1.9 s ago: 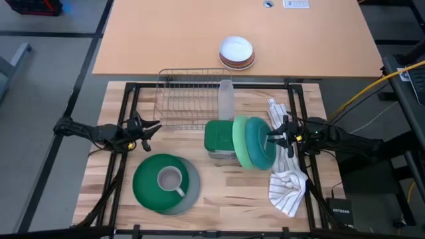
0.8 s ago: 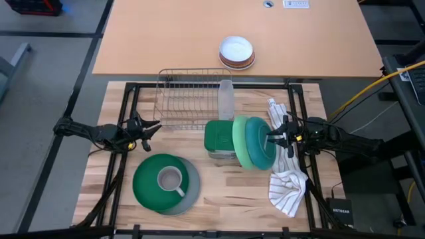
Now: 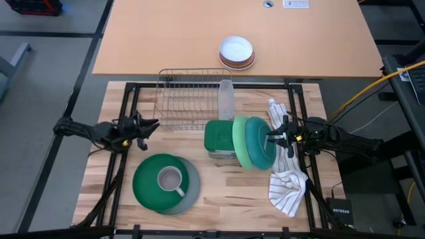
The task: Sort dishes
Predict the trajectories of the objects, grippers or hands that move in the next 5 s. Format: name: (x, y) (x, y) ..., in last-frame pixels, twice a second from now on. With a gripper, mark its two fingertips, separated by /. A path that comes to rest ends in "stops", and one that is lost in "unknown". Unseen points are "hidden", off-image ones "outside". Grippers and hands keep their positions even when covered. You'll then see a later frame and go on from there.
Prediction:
grey mug: (170, 179) (170, 179) (170, 179) (170, 179) (170, 179) (170, 179) (170, 179) (168, 179) (166, 178) (149, 155) (141, 139)
robot's left gripper: (159, 122)/(159, 125) (165, 140)/(164, 144) (172, 157)/(171, 160) (173, 161)/(171, 164) (171, 161)/(170, 164) (169, 166)/(167, 169) (168, 165)/(167, 169) (168, 166)/(168, 169) (168, 166)/(168, 166) (148, 142)/(148, 142) (136, 128)/(136, 128)

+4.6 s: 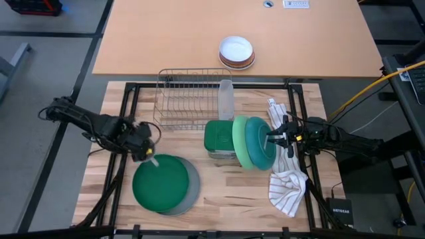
grey mug: (145, 150) (140, 137) (135, 123) (131, 110) (139, 103) (144, 105) (146, 108) stops
robot's left gripper: (142, 137)/(142, 138) (134, 127)/(134, 127) (128, 116)/(128, 116) (121, 108)/(121, 108) (127, 100)/(127, 100) (136, 105)/(137, 104) (136, 107)/(137, 107) (133, 111)/(137, 111) (132, 111)/(137, 111) (132, 109)/(137, 109) (145, 125)/(149, 126)

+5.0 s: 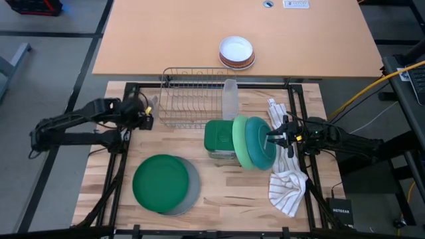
dark green plate: (161, 183) (161, 183) (161, 183) (161, 183) (161, 183) (164, 184) (168, 183) (169, 183) (178, 174) (180, 122) (172, 97)
robot's left gripper: (145, 125)/(149, 126) (153, 138)/(156, 140) (148, 151)/(150, 154) (150, 157)/(152, 160) (150, 157)/(152, 161) (155, 160)/(156, 162) (156, 161)/(156, 161) (157, 159)/(157, 159) (167, 150)/(167, 151) (160, 103)/(160, 103) (139, 81)/(139, 81)
robot's right gripper: (268, 141)/(267, 135) (268, 141)/(267, 135) (268, 141)/(267, 135) (268, 141)/(267, 135) (268, 141)/(267, 135) (268, 141)/(267, 135) (267, 137)/(267, 131) (277, 125)/(277, 119) (282, 112)/(281, 106) (268, 89)/(267, 85) (232, 88)/(229, 89)

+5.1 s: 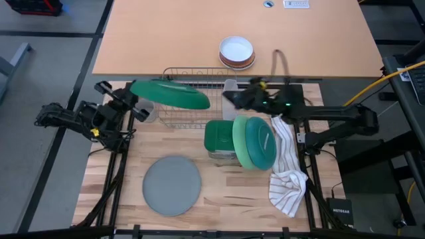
dark green plate: (170, 94) (165, 96) (169, 112) (172, 120) (176, 127) (183, 131) (187, 130) (190, 123) (191, 116) (193, 110) (192, 91)
robot's left gripper: (136, 81)/(136, 81) (127, 85)/(127, 85) (132, 99)/(132, 99) (137, 113)/(137, 113) (139, 115)/(139, 115) (154, 123)/(154, 123) (160, 115)/(160, 115) (159, 107)/(163, 110) (155, 89)/(163, 94) (155, 79)/(162, 85) (171, 96)/(175, 103)
robot's right gripper: (222, 93)/(220, 95) (210, 92)/(208, 95) (213, 91)/(209, 94) (213, 97)/(209, 100) (213, 101)/(209, 104) (215, 112)/(211, 115) (217, 117)/(214, 118) (218, 112)/(217, 112) (218, 109)/(217, 110) (219, 105)/(217, 106) (220, 88)/(219, 88)

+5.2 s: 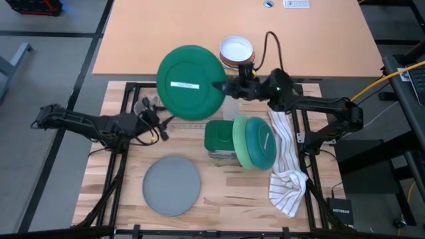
dark green plate: (191, 82) (193, 72) (176, 79) (177, 82) (177, 86) (177, 91) (175, 95) (173, 97) stops
robot's left gripper: (174, 108)/(177, 115) (175, 141)/(175, 148) (170, 159)/(169, 166) (160, 172)/(158, 179) (158, 174)/(156, 181) (158, 173)/(156, 180) (158, 173)/(156, 180) (158, 173)/(155, 180) (158, 171)/(156, 179) (164, 151)/(164, 158) (168, 123)/(171, 130)
robot's right gripper: (212, 80)/(211, 80) (203, 71)/(203, 71) (175, 77)/(175, 77) (179, 75)/(180, 75) (175, 84)/(176, 84) (175, 89)/(176, 89) (172, 90)/(174, 91) (166, 93)/(170, 94) (166, 87)/(169, 88) stops

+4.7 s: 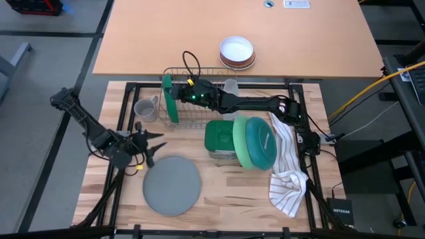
robot's left gripper: (164, 134)/(167, 141) (173, 121)/(176, 128) (173, 117)/(175, 123) (173, 114)/(175, 118) (168, 111)/(169, 113) (165, 113)/(166, 115) (162, 116)/(164, 117) (163, 121)/(164, 123) (158, 156)/(158, 158) (149, 168)/(149, 170) (147, 163)/(149, 168)
robot's right gripper: (166, 88)/(169, 89) (165, 88)/(169, 89) (165, 90)/(168, 91) (165, 90)/(168, 91) (165, 90)/(168, 91) (165, 89)/(169, 89) (166, 88)/(170, 89) (165, 90)/(168, 90) (156, 117)/(156, 114) (160, 169)/(157, 163) (169, 186)/(168, 179)

